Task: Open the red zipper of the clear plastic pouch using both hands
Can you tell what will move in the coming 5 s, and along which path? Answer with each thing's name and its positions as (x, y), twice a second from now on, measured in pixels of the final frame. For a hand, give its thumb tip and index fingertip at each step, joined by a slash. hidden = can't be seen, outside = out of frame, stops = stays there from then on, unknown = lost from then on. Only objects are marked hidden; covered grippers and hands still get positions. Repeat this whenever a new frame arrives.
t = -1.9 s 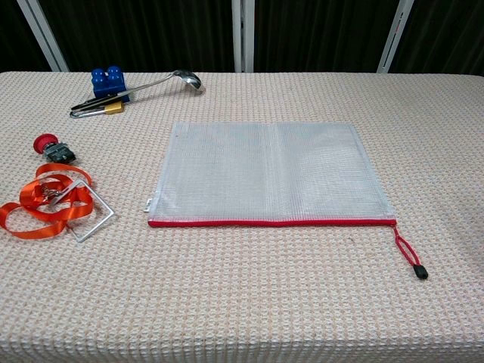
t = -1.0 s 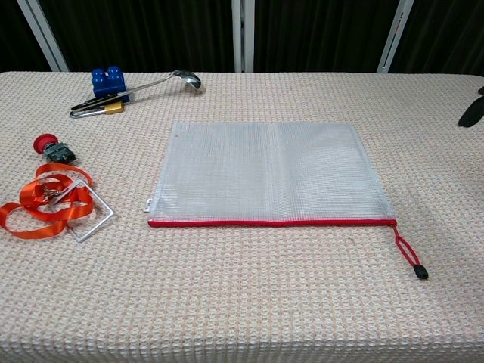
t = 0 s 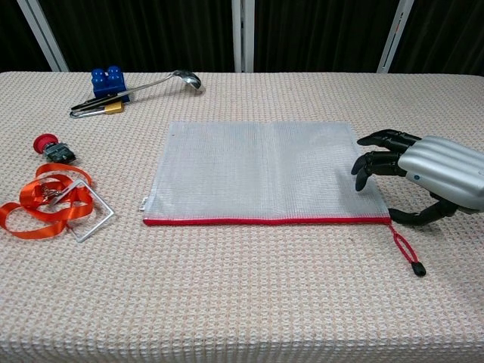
clear mesh pouch with red zipper: (265, 172) (287, 172) (418, 146) (417, 125) (332, 154) (276, 175) (270, 173) (268, 161) (266, 150) stops
right robot hand: (388, 213)/(358, 188) (408, 155)/(395, 150) outside (325, 42)/(312, 45) (266, 114)/(214, 82) (234, 176)/(161, 107) (263, 209)/(201, 125) (298, 206)/(251, 129) (272, 187)/(230, 132) (215, 207)/(183, 174) (184, 219)/(164, 200)

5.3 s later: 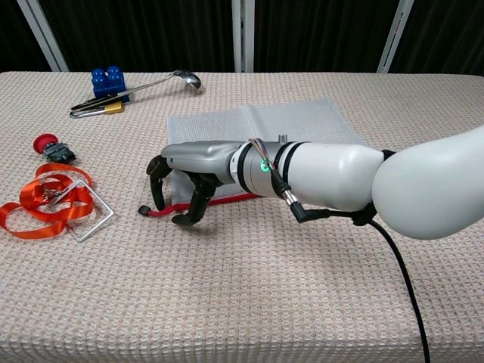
clear mesh pouch with red zipper: (266, 150) (266, 150) (266, 149) (261, 142) (256, 138) (251, 139) (250, 140) (247, 141) (239, 141) (233, 140) (228, 139)
left robot hand: outside outside outside (8, 175)/(32, 109) (104, 153)/(121, 106) (132, 138)/(144, 105) (140, 129)/(147, 113) (135, 125)/(136, 110) (124, 118)/(124, 104) (118, 108)/(117, 93) (113, 100)/(111, 85)
right robot hand: (174, 219)/(161, 209) (164, 216)/(157, 211) (150, 201)/(147, 198) (135, 129)/(131, 126) (124, 88)/(119, 86) (118, 88)/(113, 84) (118, 87)/(113, 82) (136, 92)/(131, 88) (167, 109)/(162, 104) (184, 127)/(179, 121) (193, 133)/(187, 126)

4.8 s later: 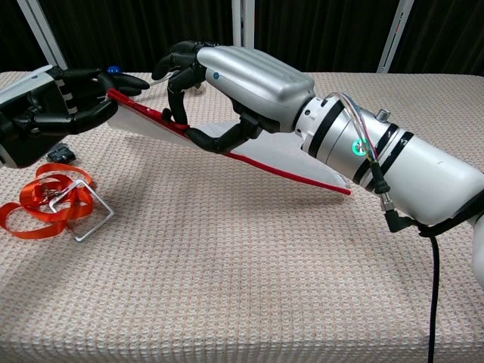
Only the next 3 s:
clear mesh pouch with red zipper: (230, 139) (225, 138) (215, 129) (214, 126) (222, 127) (237, 142) (253, 159)
left robot hand: (115, 103)/(113, 88) (111, 95)/(108, 81) (100, 88)/(94, 73) (92, 92)/(84, 77) (98, 100)/(92, 85) (82, 127)/(88, 92) (50, 154)/(72, 90)
right robot hand: (188, 132)/(182, 126) (200, 135)/(194, 128) (259, 142)/(253, 136) (368, 162)/(362, 156) (416, 168)/(411, 162) (444, 165)/(425, 128) (473, 159)/(433, 76)

